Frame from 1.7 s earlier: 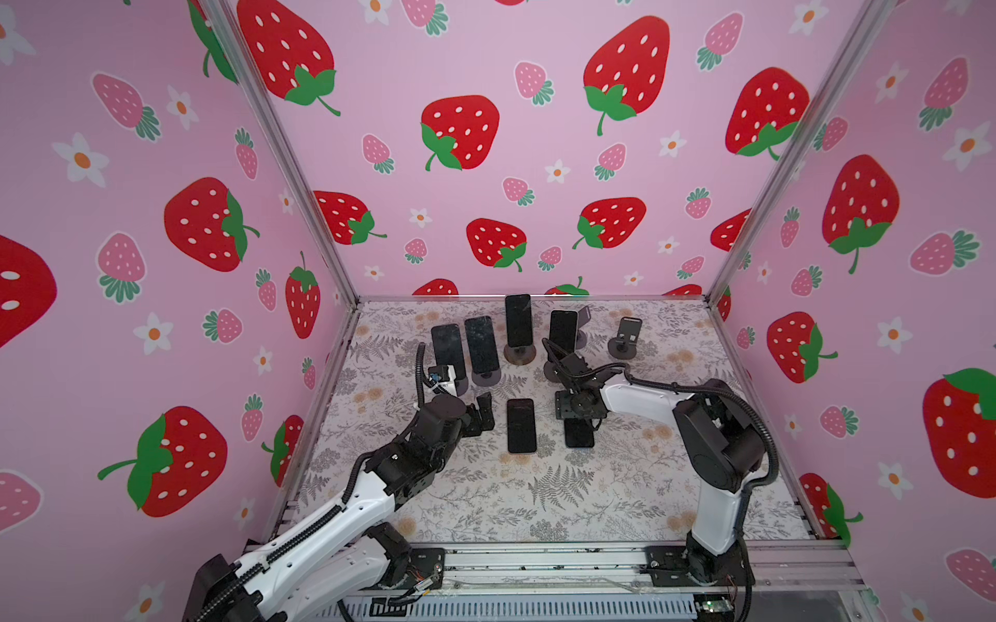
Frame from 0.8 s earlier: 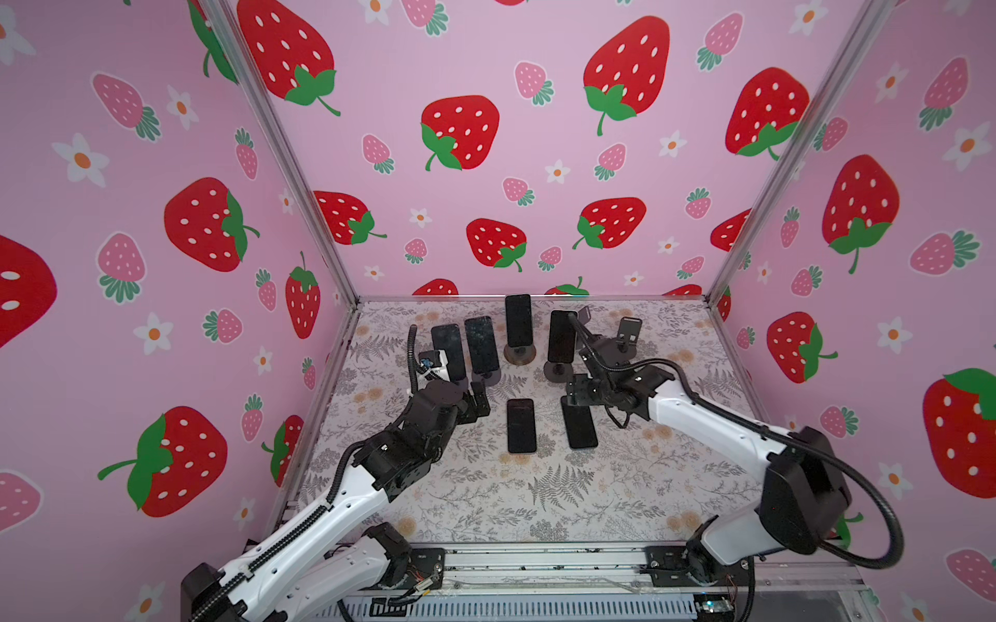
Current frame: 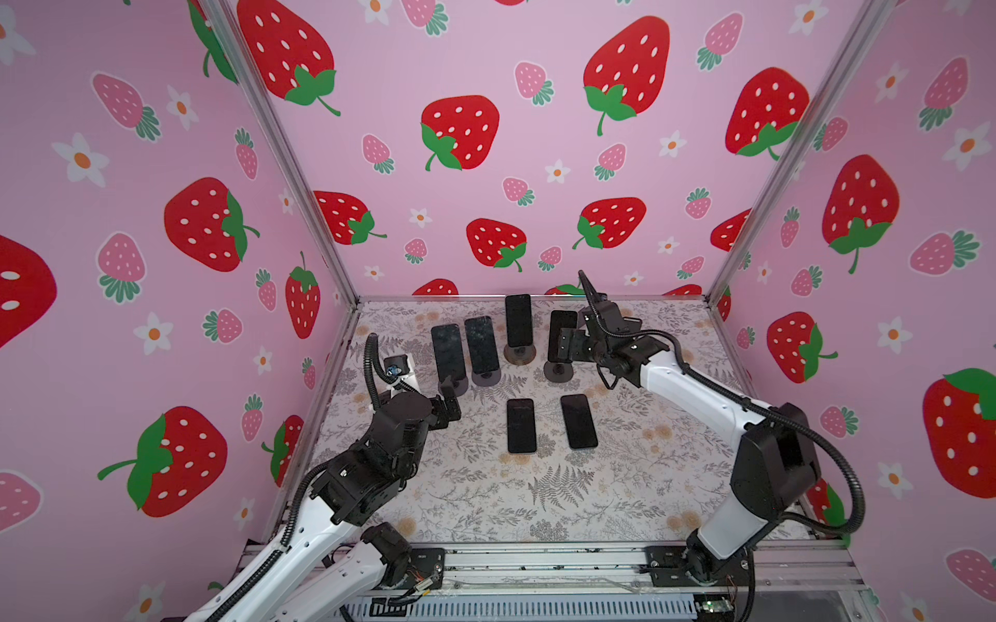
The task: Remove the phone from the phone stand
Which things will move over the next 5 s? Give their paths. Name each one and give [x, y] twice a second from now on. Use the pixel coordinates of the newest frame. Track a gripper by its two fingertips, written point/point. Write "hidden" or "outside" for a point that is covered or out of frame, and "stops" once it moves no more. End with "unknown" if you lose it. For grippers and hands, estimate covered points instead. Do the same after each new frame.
black phone: [562, 336] [562, 336] [562, 336] [562, 336] [562, 336] [562, 336] [564, 340] [565, 360] [605, 391] [622, 418] [614, 420]
left gripper: [417, 387]/[448, 387] [421, 389]/[452, 388] [424, 390]/[455, 388] [426, 389]/[457, 388] [428, 388]/[459, 387] [431, 387]/[462, 386] [433, 386]/[465, 385] [435, 384]/[467, 383] [444, 381]/[475, 381] stops
right gripper: [562, 345]/[593, 345] [550, 334]/[583, 334] [544, 328]/[577, 328] [545, 328]/[577, 328] [546, 329]/[577, 329] [545, 330]/[577, 330] [549, 332]/[580, 332] [551, 349]/[582, 351] [590, 378]/[621, 380] [607, 404]/[638, 406] [599, 406]/[630, 407]

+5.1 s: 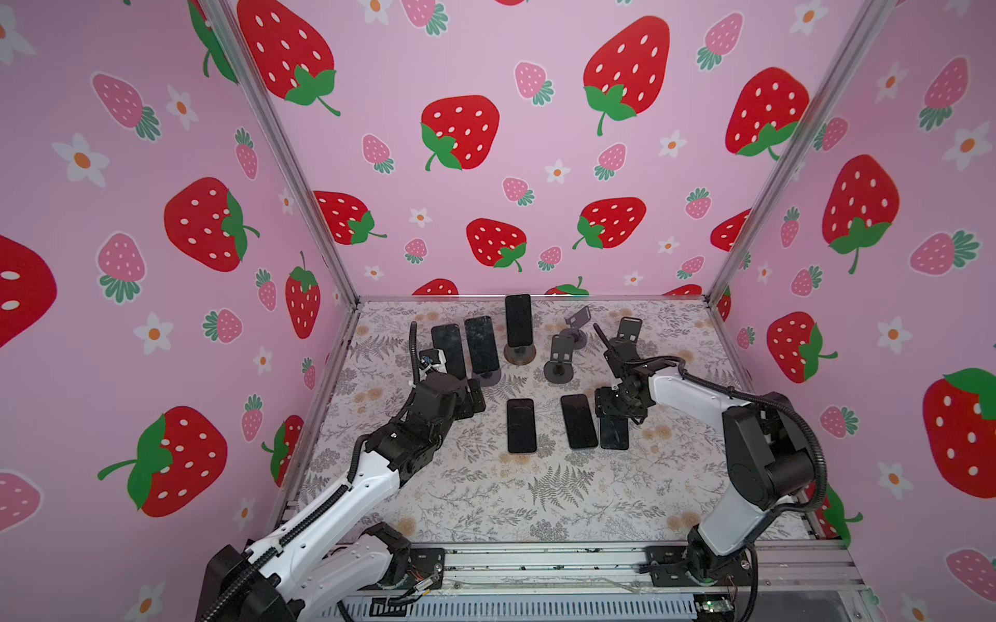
black phone: [579, 421] [577, 420] [576, 419] [572, 418] [564, 418] [559, 418] stops
black phone: [613, 420] [611, 411] [610, 402] [606, 394] [596, 393] [594, 398] [590, 406] [586, 411] [592, 416] stops
right gripper: [598, 406]/[629, 407] [596, 398]/[628, 400] [595, 389]/[626, 392] [592, 382]/[623, 385] [583, 380]/[613, 383] [580, 386]/[611, 387] [576, 393]/[607, 394] [572, 399]/[603, 399] [577, 403]/[609, 403] stops

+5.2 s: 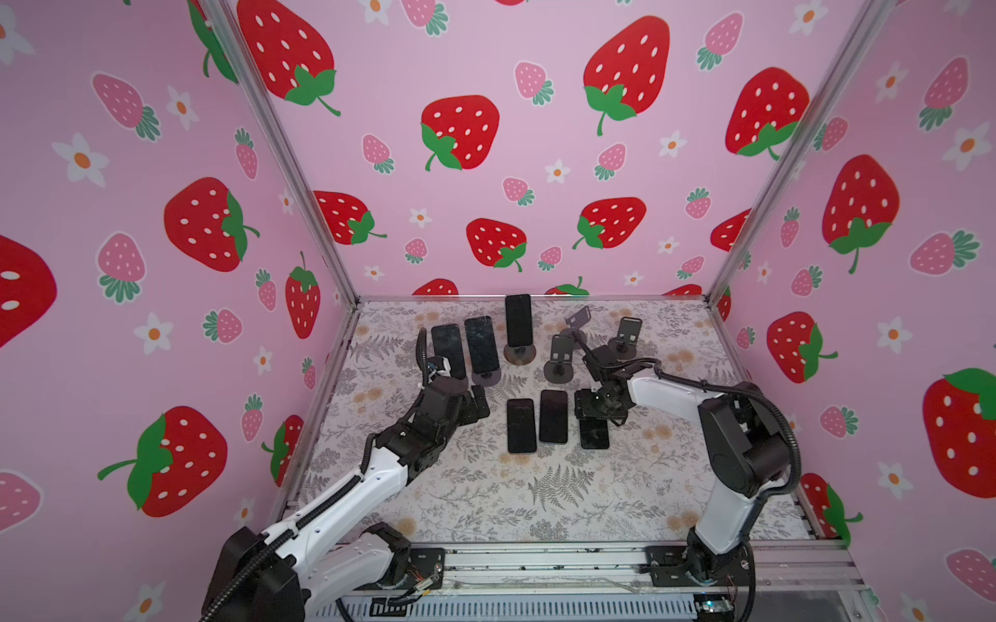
left gripper: [450, 386]/[481, 386] [448, 386]/[479, 386] [447, 386]/[478, 386] [447, 384]/[478, 384] [449, 374]/[481, 375] [453, 361]/[486, 362] [449, 335]/[481, 332] [436, 329]/[467, 326] [436, 326]/[468, 323] [435, 329]/[468, 326] [434, 334]/[465, 331]
right gripper: [576, 407]/[608, 407] [576, 407]/[609, 407] [576, 406]/[610, 406] [577, 402]/[613, 402] [583, 382]/[617, 383] [587, 368]/[620, 370] [582, 376]/[614, 378] stops

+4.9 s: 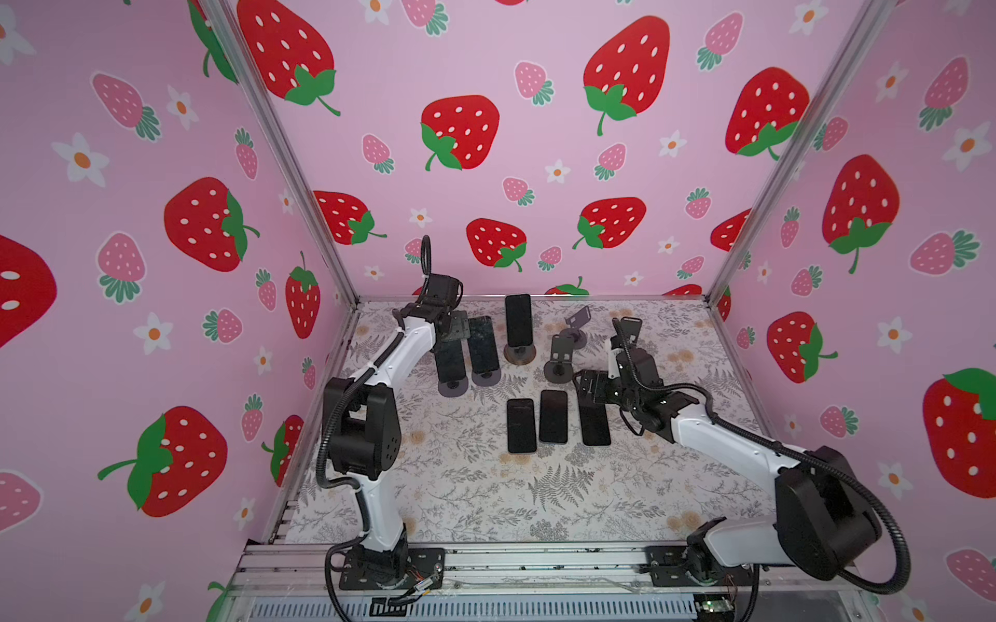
black phone: [448, 353] [447, 354] [446, 354] [445, 353] [458, 377] [471, 402] [481, 422] stops
left gripper: [434, 333]/[465, 330] [433, 340]/[464, 338] [432, 345]/[463, 345] [431, 342]/[462, 342] [444, 366]/[476, 367] [457, 390]/[489, 391] [467, 410]/[500, 411] [469, 415]/[502, 416] [470, 416]/[504, 417] [469, 415]/[505, 417] [472, 397]/[509, 397]

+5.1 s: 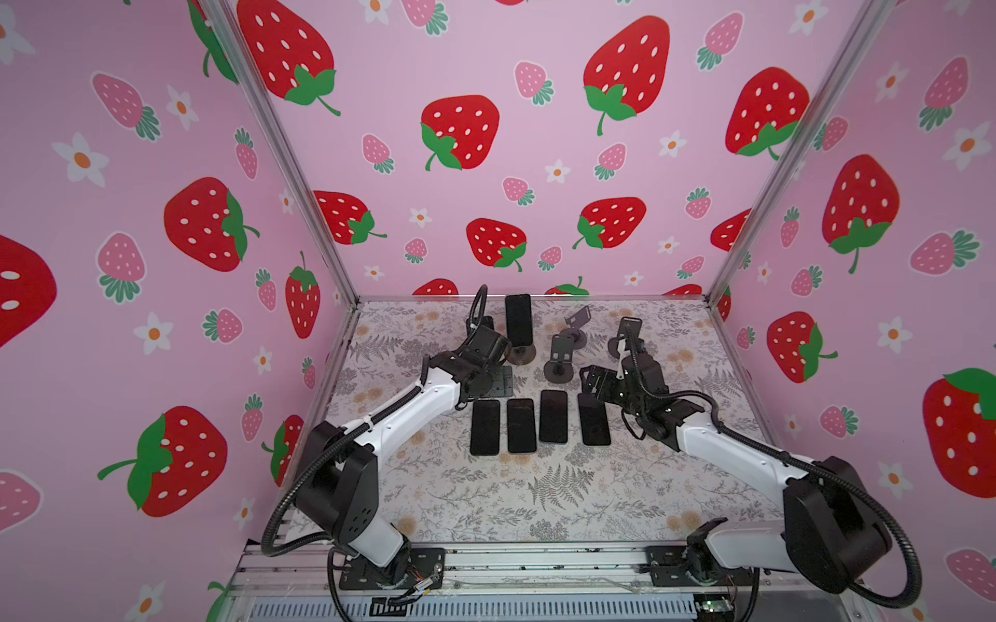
black phone: [482, 344] [482, 344] [482, 344] [482, 344] [482, 344] [481, 342] [480, 337] [472, 385] [477, 464] [480, 499] [485, 500]
left gripper: [473, 390]/[510, 390] [470, 353]/[504, 351] [467, 333]/[501, 330] [467, 331]/[501, 328] [467, 336]/[500, 334] [466, 332]/[498, 331] [464, 326]/[496, 324] [456, 373]/[487, 373] [460, 450]/[495, 451] [463, 483]/[500, 485] [467, 485]/[505, 487]

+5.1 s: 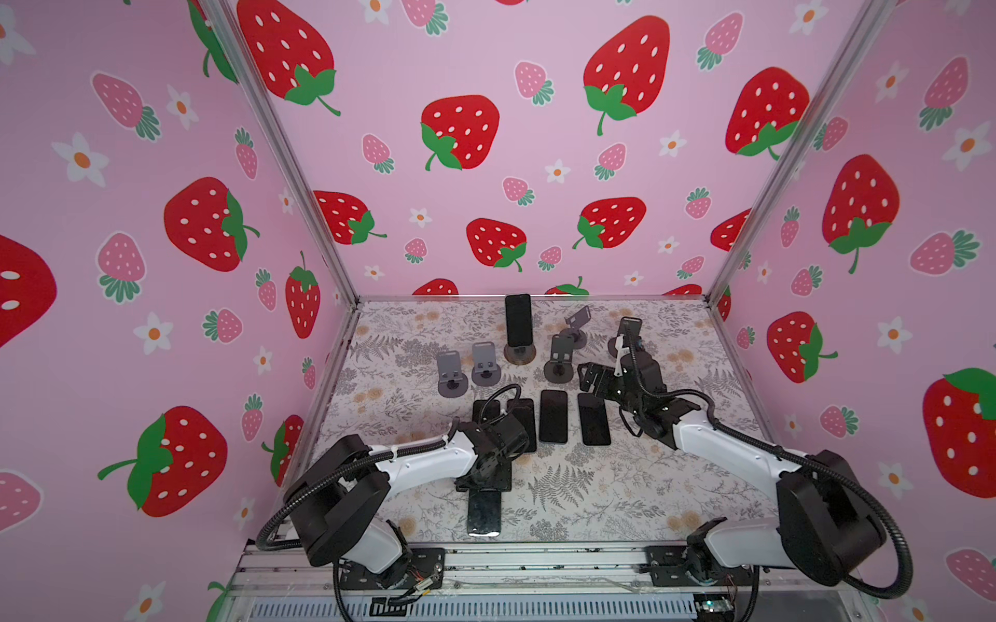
left gripper: [467, 485]/[506, 487] [470, 482]/[509, 482] [470, 482]/[510, 482] [467, 480]/[512, 480] [487, 431]/[528, 429] [509, 352]/[544, 351] [511, 327]/[545, 326] [507, 319]/[542, 317] stops

